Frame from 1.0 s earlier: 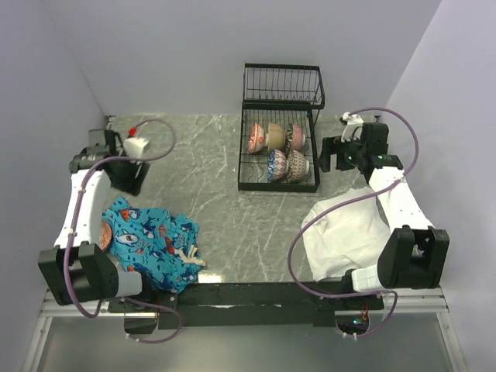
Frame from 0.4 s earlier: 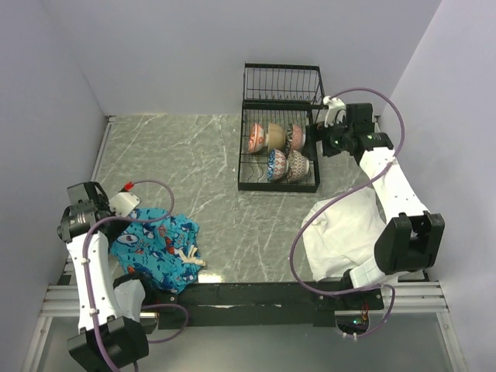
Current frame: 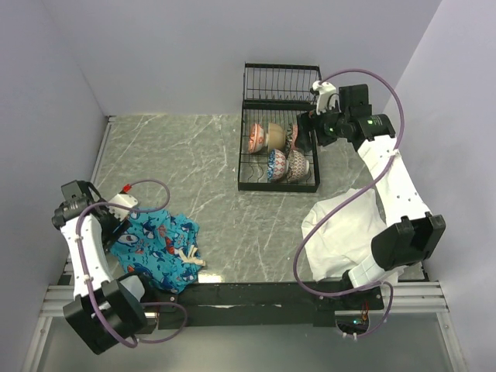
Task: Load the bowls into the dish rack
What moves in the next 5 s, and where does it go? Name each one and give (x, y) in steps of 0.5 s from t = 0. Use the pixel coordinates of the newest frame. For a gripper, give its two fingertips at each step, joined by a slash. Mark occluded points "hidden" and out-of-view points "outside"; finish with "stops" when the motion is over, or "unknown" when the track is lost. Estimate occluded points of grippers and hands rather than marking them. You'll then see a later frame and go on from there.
blue zigzag bowl with orange interior: hidden hidden hidden hidden (126, 143) (190, 144) (241, 146) (257, 149) (260, 148) (262, 157) (261, 162)
robot's left gripper: (95, 232)/(110, 245) (102, 237)/(113, 247) (105, 242)/(110, 246) (102, 238)/(103, 238) (117, 169)/(117, 169) (206, 148)/(206, 148) (242, 145)/(242, 145) (257, 145)/(257, 145) (259, 139)/(259, 139) (261, 148)/(261, 148) (259, 153)/(259, 153)
robot's right gripper: (296, 144)/(318, 134) (296, 155)/(318, 145) (296, 155)/(319, 145) (296, 154)/(318, 145) (296, 151)/(318, 143) (322, 138)/(346, 136) (330, 137)/(357, 136) (331, 140)/(357, 138) (330, 148)/(356, 147) stops

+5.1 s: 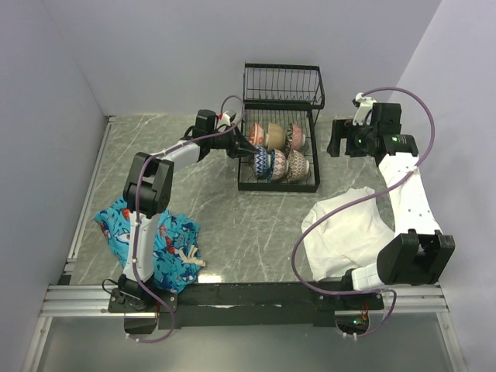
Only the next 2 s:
robot's left gripper: (259, 153)/(259, 153) (257, 156)/(258, 154) (253, 156)/(257, 151) (226, 142)/(238, 137) (173, 124)/(197, 131)
robot's right gripper: (329, 150)/(354, 148) (328, 149)/(353, 148) (327, 149)/(353, 148) (329, 139)/(355, 137) (340, 132)/(368, 135)

